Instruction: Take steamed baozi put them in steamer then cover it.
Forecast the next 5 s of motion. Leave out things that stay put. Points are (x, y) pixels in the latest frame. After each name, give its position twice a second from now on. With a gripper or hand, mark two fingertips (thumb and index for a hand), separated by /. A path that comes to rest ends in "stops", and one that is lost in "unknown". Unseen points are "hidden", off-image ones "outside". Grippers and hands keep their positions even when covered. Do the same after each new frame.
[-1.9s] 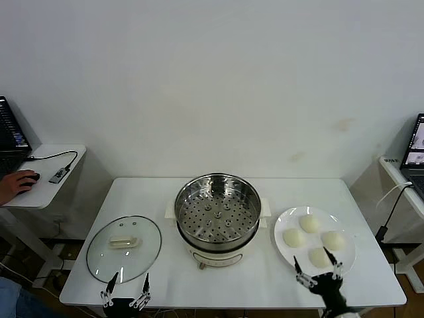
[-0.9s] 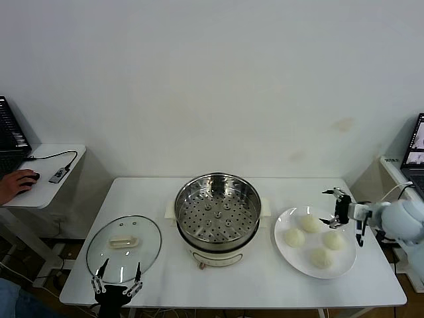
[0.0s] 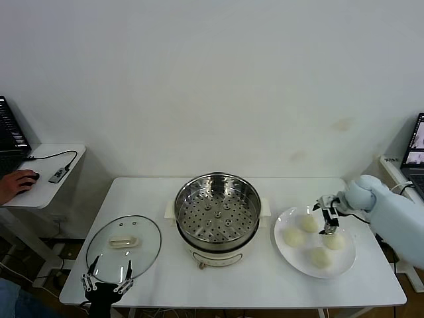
white baozi: (309, 223) (309, 223) (311, 213) (314, 203) (284, 171) (256, 173) (230, 185) (219, 192) (215, 193) stops
robot's left gripper: (99, 256)/(131, 260) (98, 256)/(130, 260) (98, 255)/(130, 259) (100, 253)/(132, 258) (105, 253)/(136, 257) (99, 254)/(131, 256) (97, 252)/(129, 253) (98, 251)/(130, 253) (96, 249)/(128, 251) (96, 243)/(129, 245) (97, 240)/(130, 242)
robot's right gripper: (312, 212)/(317, 234) (310, 213)/(314, 232) (311, 214)/(314, 228) (313, 191)/(316, 205) (270, 155)/(276, 171) (224, 169)/(236, 181) (215, 185)/(229, 192) (211, 190)/(227, 195) (213, 179)/(235, 190) (264, 168)/(280, 190) (307, 199)/(318, 225)

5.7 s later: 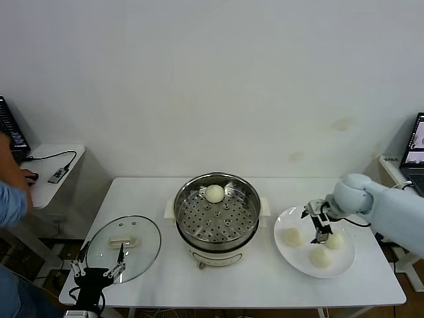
white baozi: (293, 237) (294, 236) (294, 235) (302, 221) (273, 188) (227, 188) (202, 203) (196, 208) stops
robot's left gripper: (90, 241)/(123, 243) (87, 240)/(120, 241) (87, 240)/(121, 241) (88, 237)/(122, 239) (88, 234)/(122, 236) (86, 234)/(119, 234) (88, 234)/(122, 235) (88, 234)/(122, 234) (92, 230)/(125, 232) (93, 231)/(126, 233) (96, 233)/(128, 235)
robot's right gripper: (301, 221)/(309, 245) (291, 226)/(298, 248) (293, 230)/(297, 246) (302, 205)/(306, 222) (263, 172)/(267, 190) (217, 184)/(219, 202) (201, 198)/(202, 215) (198, 199)/(198, 219) (218, 184)/(222, 208) (284, 192)/(293, 218) (326, 230)/(337, 257)

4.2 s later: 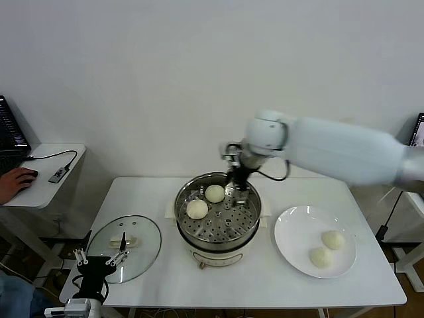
white baozi: (321, 257) (321, 257) (321, 257) (321, 257) (320, 255) (319, 248) (304, 210) (264, 191) (228, 204) (219, 222) (218, 229)
robot's right gripper: (243, 183)/(248, 208) (306, 208)/(315, 233) (331, 239)/(341, 265) (325, 243)/(334, 268) (319, 246)/(326, 268) (319, 244)/(324, 261) (306, 196)/(310, 213) (251, 174)/(258, 190) (219, 202)/(233, 215) (209, 222)/(227, 229) (206, 220)/(231, 230)

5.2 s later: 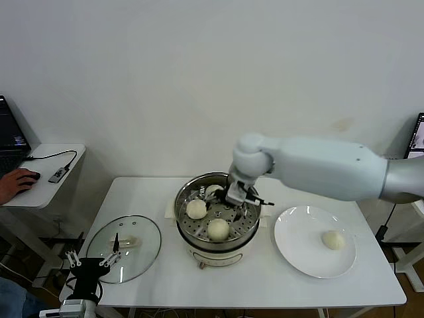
white baozi: (333, 240) (333, 240) (333, 240) (333, 240) (333, 240) (332, 238) (322, 215) (290, 180) (246, 189) (237, 201) (236, 209)
robot's left gripper: (84, 232)/(118, 232) (88, 228)/(122, 230) (95, 230)/(127, 232) (91, 233)/(124, 235) (89, 234)/(122, 236) (90, 234)/(123, 236) (92, 233)/(125, 235) (97, 229)/(130, 231) (93, 230)/(126, 232) (89, 230)/(123, 231) (89, 229)/(123, 231)
robot's right gripper: (212, 206)/(236, 219) (270, 181)/(284, 205) (330, 204)/(339, 229) (343, 222)/(350, 247) (335, 229)/(341, 251) (333, 232)/(337, 247) (334, 208)/(337, 223) (288, 173)/(290, 190) (249, 184)/(251, 200) (240, 195)/(242, 211) (239, 200)/(241, 219)

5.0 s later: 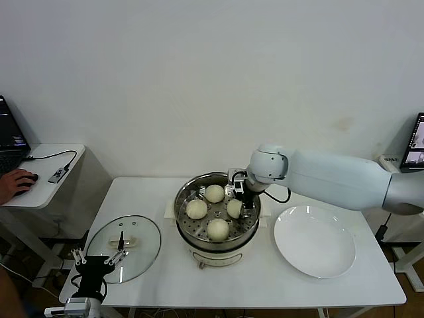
glass lid with cream handle: (124, 249) (124, 249) (124, 249) (124, 249) (124, 249) (124, 249) (124, 249) (124, 249) (124, 249) (121, 248) (111, 237)
human hand: (13, 173)/(30, 172) (13, 172)/(30, 171) (13, 172)/(30, 171) (13, 172)/(30, 171) (13, 172)/(30, 171) (11, 173)/(25, 169) (9, 175)/(20, 170) stops
robot's left gripper: (89, 229)/(123, 231) (90, 228)/(123, 229) (96, 229)/(129, 231) (102, 231)/(134, 234) (94, 236)/(121, 246) (109, 238)/(120, 253) (114, 227)/(119, 243) (115, 219)/(120, 235) (117, 217)/(122, 230) (119, 223)/(121, 227) (106, 216)/(107, 217)
robot's right gripper: (239, 200)/(241, 219) (240, 188)/(242, 213) (247, 168)/(238, 193) (270, 160)/(248, 179) (359, 211)/(328, 215) (398, 244)/(363, 241) (403, 258)/(368, 253) (404, 263)/(369, 257) (400, 264)/(365, 259) (396, 264)/(361, 259) (382, 255)/(348, 254)

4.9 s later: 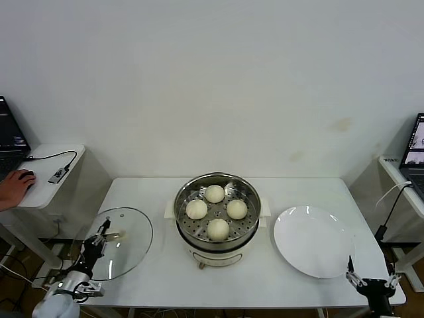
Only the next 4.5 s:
glass lid with cream handle: (112, 243) (105, 214) (152, 205) (189, 200) (213, 202) (217, 206) stops
robot's left gripper: (110, 219)/(111, 220) (98, 188)/(99, 190) (148, 174)/(149, 176) (187, 169)/(188, 171) (212, 171)/(213, 173) (216, 174)/(217, 176) (217, 179)/(217, 181) (217, 179)/(218, 183) (214, 178)/(217, 195) (172, 195)/(192, 215)
robot's right gripper: (386, 257)/(352, 255) (362, 255)/(331, 256) (350, 254)/(320, 256) (345, 254)/(315, 257) (342, 256)/(312, 259) (339, 256)/(310, 259) (337, 257)/(309, 260) (336, 257)/(307, 261) (334, 258)/(306, 262) (328, 257)/(300, 262)

